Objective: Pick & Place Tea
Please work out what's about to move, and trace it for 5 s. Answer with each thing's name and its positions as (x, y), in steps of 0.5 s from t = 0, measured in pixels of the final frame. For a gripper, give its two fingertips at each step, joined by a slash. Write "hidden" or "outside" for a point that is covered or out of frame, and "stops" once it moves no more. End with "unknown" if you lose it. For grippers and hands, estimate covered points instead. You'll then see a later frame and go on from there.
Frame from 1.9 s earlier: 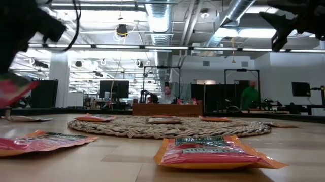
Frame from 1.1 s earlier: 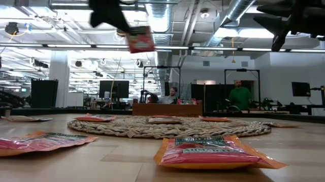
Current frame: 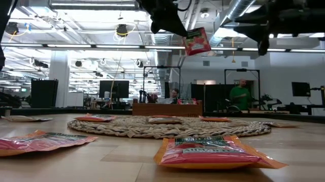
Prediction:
red tea packet: (196, 41) (193, 44) (190, 48) (189, 49) (189, 50) (189, 49) (188, 49) (188, 52) (192, 62) (185, 78) (184, 90)
robot's left gripper: (186, 35)/(186, 35) (184, 38)/(184, 38) (181, 41)/(181, 41) (181, 41)/(181, 41) (181, 41)/(181, 41) (181, 41)/(181, 41) (179, 42)/(180, 42) (173, 46)/(177, 44) (138, 67)/(140, 67) (129, 74)/(132, 70) (117, 66)/(119, 59)
robot's right gripper: (234, 21)/(233, 29) (214, 25)/(214, 38) (198, 32)/(199, 44) (193, 40)/(194, 51) (193, 41)/(193, 46) (193, 43)/(193, 43) (193, 43)/(193, 43) (193, 45)/(193, 45) (196, 56)/(196, 56) (187, 71)/(187, 71) (188, 83)/(188, 83)

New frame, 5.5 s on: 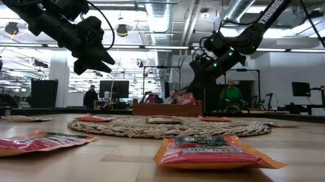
robot's right gripper: (186, 92)/(186, 92) (187, 94)/(187, 94) (187, 95)/(187, 95) (187, 95)/(188, 96) (186, 94)/(189, 95) (188, 86)/(189, 86) (186, 96)/(187, 96) (185, 89)/(186, 89) (188, 90)/(188, 91) (196, 97)/(196, 97) (194, 97)/(194, 97)

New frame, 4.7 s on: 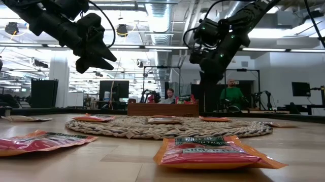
robot's left gripper: (114, 67)/(116, 60) (114, 67)/(116, 59) (114, 67)/(116, 59) (114, 67)/(116, 59) (114, 67)/(116, 59) (114, 67)/(116, 59) (114, 67)/(116, 59) (114, 66)/(116, 58) (114, 66)/(115, 57) (117, 59)/(118, 49) (116, 60)/(119, 48)
robot's right gripper: (196, 97)/(196, 97) (194, 97)/(194, 97) (197, 98)/(197, 98) (197, 105)/(197, 105) (193, 105)/(193, 105) (195, 108)/(195, 108) (195, 107)/(195, 107) (194, 77)/(194, 77) (248, 42)/(248, 42) (264, 51)/(264, 51) (264, 59)/(264, 59)

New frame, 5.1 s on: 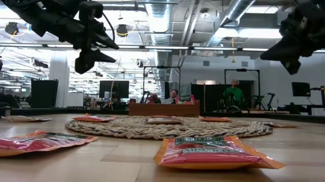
beige tea packet: (27, 119) (27, 119) (27, 119) (27, 119) (27, 119) (27, 119) (27, 119) (29, 119) (30, 118) (45, 114) (77, 91)
robot's left gripper: (116, 60)/(119, 48) (113, 45)/(115, 33) (61, 67)/(62, 62) (52, 83)/(51, 79) (47, 90)/(45, 87) (30, 103)/(20, 102) (46, 107)/(39, 106) (38, 119)/(34, 120) (38, 120)/(37, 120) (46, 114)/(46, 115) (75, 88)/(75, 88)
robot's right gripper: (261, 58)/(261, 58) (254, 49)/(254, 49) (254, 49)/(254, 49) (254, 47)/(254, 47) (254, 47)/(254, 47) (254, 47)/(254, 47) (254, 47)/(254, 47) (254, 46)/(254, 46) stops

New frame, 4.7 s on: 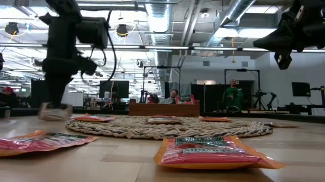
beige tea packet: (55, 112) (92, 78) (122, 55) (144, 48) (157, 44) (158, 44) (159, 44) (159, 44) (159, 44) (160, 48) (160, 70)
robot's left gripper: (58, 105)/(58, 105) (82, 78)/(82, 78) (128, 37)/(128, 37) (152, 41)/(152, 41) (154, 39)/(154, 39) (155, 39)/(155, 39) (156, 39)/(156, 39) (157, 38)/(157, 38) (158, 38)/(158, 38) (157, 37)/(158, 38) (126, 48)/(128, 50)
robot's right gripper: (254, 45)/(254, 45) (254, 44)/(254, 44) (244, 33)/(244, 35) (215, 27)/(215, 33) (182, 28)/(183, 36) (165, 28)/(166, 36) (161, 31)/(161, 37) (161, 34)/(162, 36) (162, 38)/(162, 38) (163, 40)/(163, 40) (164, 61)/(164, 61)

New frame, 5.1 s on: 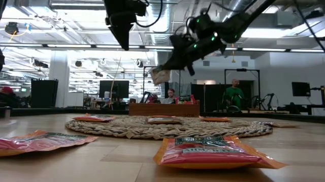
beige tea packet: (160, 75) (162, 87) (162, 95) (163, 96) (163, 97) (163, 102) (163, 103) (164, 104) stops
robot's left gripper: (125, 49)/(127, 51) (122, 61)/(125, 63) (120, 65)/(124, 63) (118, 64)/(121, 62) (118, 64)/(121, 61) (119, 64)/(122, 61) (119, 64)/(122, 61) (119, 64)/(122, 60) (121, 62)/(124, 58) stops
robot's right gripper: (161, 67)/(161, 67) (164, 80)/(164, 80) (162, 88)/(162, 88) (163, 88)/(163, 88) (163, 89)/(163, 89) (161, 95)/(161, 95) (163, 96)/(163, 96) (163, 99)/(165, 100) (164, 96)/(167, 96) (166, 94)/(169, 94) (170, 85)/(173, 87)

